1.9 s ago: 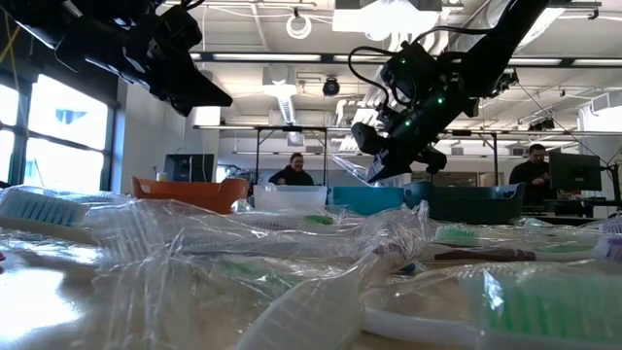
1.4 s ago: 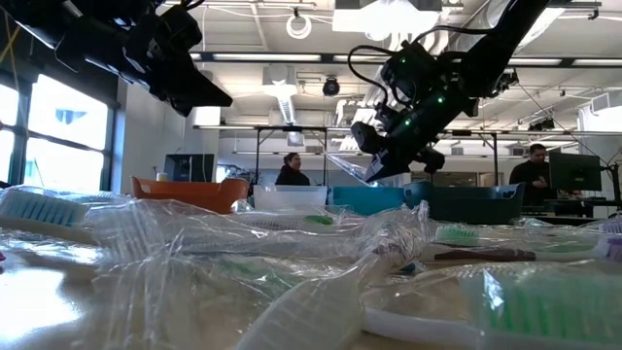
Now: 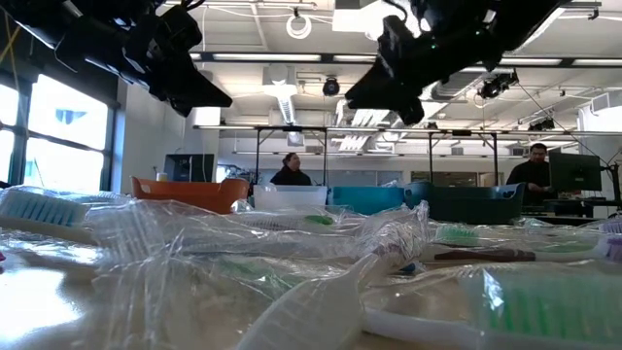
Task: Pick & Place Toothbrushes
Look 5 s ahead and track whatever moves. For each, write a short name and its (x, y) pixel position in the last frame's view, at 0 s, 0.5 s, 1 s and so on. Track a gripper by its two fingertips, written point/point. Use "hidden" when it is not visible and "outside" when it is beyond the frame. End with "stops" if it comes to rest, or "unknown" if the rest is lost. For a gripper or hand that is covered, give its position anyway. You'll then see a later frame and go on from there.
robot's right gripper: (348, 97)/(350, 105) (394, 116)/(394, 116) (420, 145)/(420, 145) (418, 186)/(419, 186) (410, 205)/(410, 205) (411, 207)/(411, 206) (414, 219)/(414, 219) (415, 227)/(415, 227) (417, 216)/(417, 216) (405, 182)/(405, 182) (413, 189)/(413, 189)

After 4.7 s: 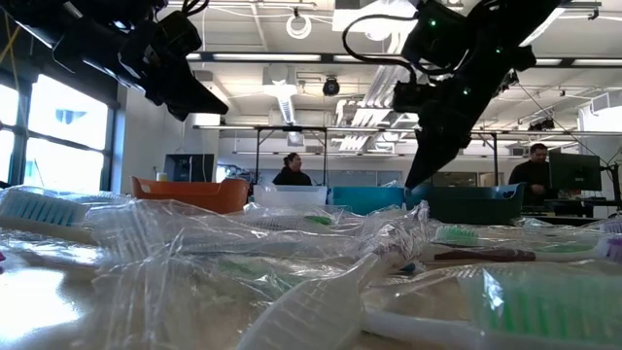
wrapped blue toothbrush: hidden hidden hidden hidden hidden hidden hidden (400, 186) (377, 122) (363, 70) (364, 92)
robot's right gripper: (408, 187)/(408, 187) (417, 192)/(417, 192) (419, 195)/(420, 193) (426, 221)/(427, 218) (447, 232)/(446, 227) (447, 235)/(446, 232) (449, 233)/(449, 232) (441, 206)/(441, 206) (402, 134)/(403, 134) (383, 78)/(384, 79) (387, 99)/(388, 100)

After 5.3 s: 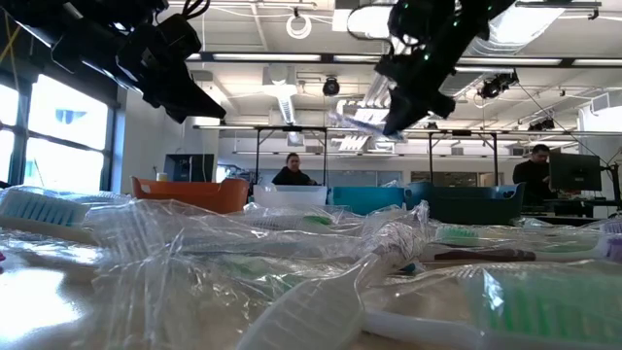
wrapped blue toothbrush: (367, 127) (369, 160) (378, 180) (381, 189) stops
robot's right gripper: (387, 137)/(388, 137) (389, 168)/(390, 168) (394, 179)/(396, 180) (392, 179)/(398, 180) (378, 160)/(381, 162) (371, 155)/(374, 157) (355, 139)/(357, 142) (341, 127)/(343, 130) (345, 109)/(347, 112) (368, 111)/(370, 115) (394, 94)/(394, 99)

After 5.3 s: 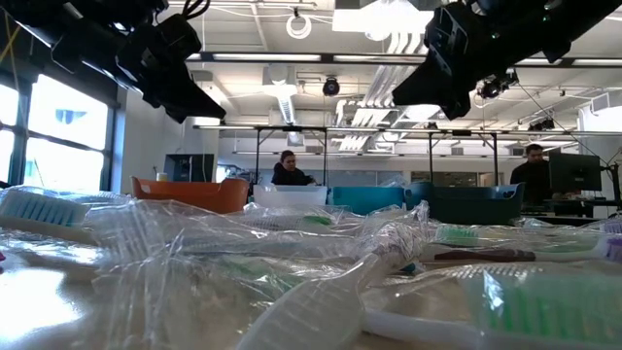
robot's right gripper: (393, 96)/(394, 101) (391, 90)/(392, 96) (430, 135)/(432, 137) (527, 177)/(527, 177) (541, 183)/(551, 185) (551, 208)/(568, 211) (552, 211)/(569, 214) (553, 210)/(568, 212) (569, 233)/(585, 235) (548, 230)/(565, 233) (549, 230)/(565, 234)

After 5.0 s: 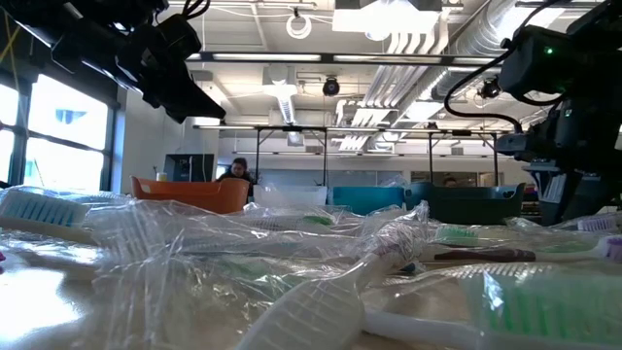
wrapped green toothbrush: (553, 231) (550, 231) (549, 231) (547, 231) (547, 231) (523, 208) (484, 170) (445, 131) (417, 115) (395, 113) (378, 101)
robot's left gripper: (224, 115)/(224, 115) (224, 115)/(224, 115) (224, 115)/(224, 115) (224, 115)/(224, 115) (224, 115)/(224, 115) (224, 115)/(224, 115) (224, 114)/(224, 114) (235, 99)/(235, 99) (246, 80)/(246, 80) (267, 86)/(269, 77) (302, 74)/(301, 64)
robot's right gripper: (549, 230)/(565, 234) (544, 227)/(561, 233) (541, 227)/(558, 232) (546, 243)/(563, 247) (557, 245)/(559, 245) (533, 224)/(533, 224) (471, 167)/(471, 167) (432, 121)/(432, 122) (412, 112)/(412, 113) (387, 104)/(387, 105) (372, 94)/(372, 95)

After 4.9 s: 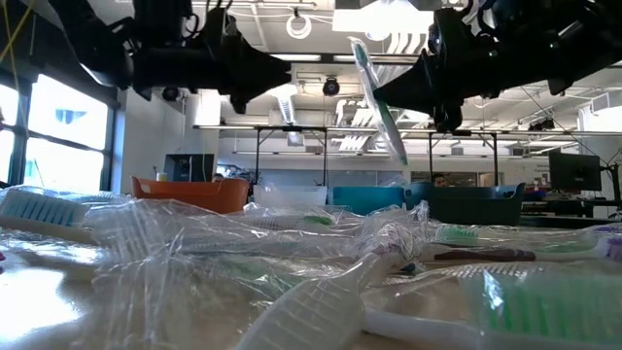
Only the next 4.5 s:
wrapped green toothbrush: (379, 101) (372, 99) (370, 99) (371, 100) (371, 101) (371, 101) (371, 101) (350, 111) (324, 122) (297, 134)
robot's left gripper: (294, 78)/(294, 68) (325, 78)/(324, 68) (354, 75)/(352, 63) (363, 71)/(361, 59) (366, 72)/(365, 61) (365, 70)/(365, 68) (365, 71)/(365, 70) (358, 61)/(358, 61) (326, 74)/(326, 74) (297, 115)/(297, 115)
robot's right gripper: (375, 97)/(375, 97) (367, 94)/(367, 95) (367, 94)/(367, 95) (367, 96)/(368, 97) (368, 97)/(368, 97) (367, 96)/(368, 96) (367, 90)/(367, 96) (372, 59)/(372, 80) (396, 68)/(395, 91) (393, 84)/(394, 105)

